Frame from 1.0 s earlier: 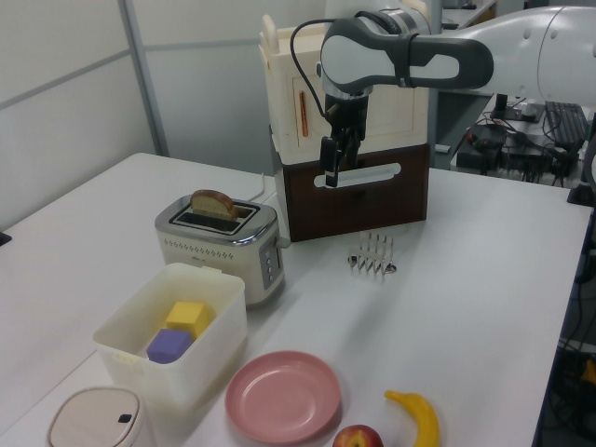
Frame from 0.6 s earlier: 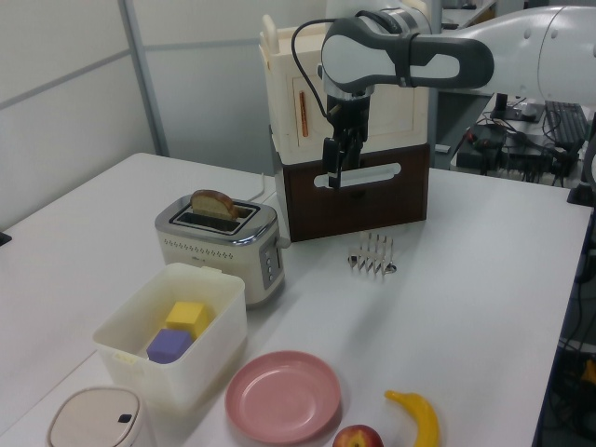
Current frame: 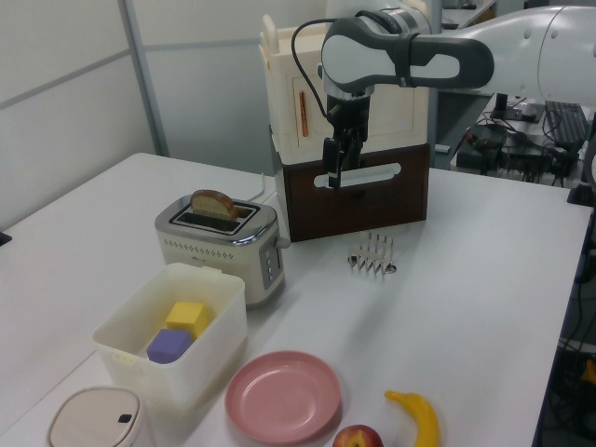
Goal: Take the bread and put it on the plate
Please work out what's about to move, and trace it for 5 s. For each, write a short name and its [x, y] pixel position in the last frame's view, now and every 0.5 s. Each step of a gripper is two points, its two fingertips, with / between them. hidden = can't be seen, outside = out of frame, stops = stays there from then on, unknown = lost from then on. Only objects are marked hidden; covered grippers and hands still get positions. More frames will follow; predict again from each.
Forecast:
gripper: [353, 167]/[335, 187] [353, 167]/[335, 187] [353, 167]/[335, 187] [352, 166]/[334, 186] [324, 158]/[303, 177] [288, 174]/[260, 190] [265, 176]/[234, 186] [251, 185]/[220, 197] [237, 201]/[209, 216] [228, 207]/[217, 212] [225, 206]/[222, 208]

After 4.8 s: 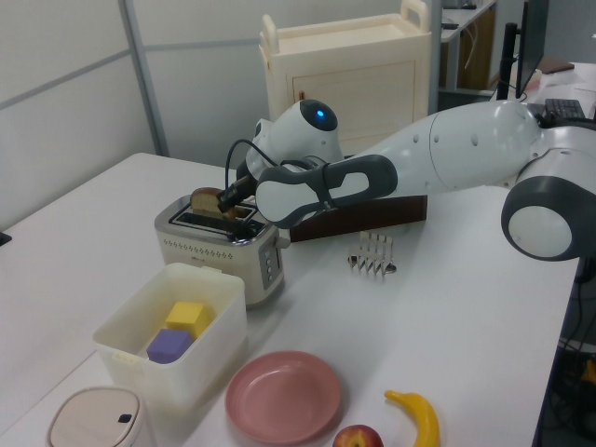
slice of bread: [215, 220] [217, 201] [218, 170] [218, 130] [248, 153] [285, 207] [301, 266] [302, 306] [300, 332] [285, 350] [278, 380]
gripper: [226, 207]/[222, 209] [225, 193]/[221, 194] [229, 168]/[225, 168] [230, 115]/[226, 116] [258, 135]/[254, 135] [299, 184]/[296, 185] [299, 239]/[297, 241] [296, 283]/[294, 285] [292, 306]/[290, 308] [290, 322]/[286, 329] [290, 313]/[275, 340]

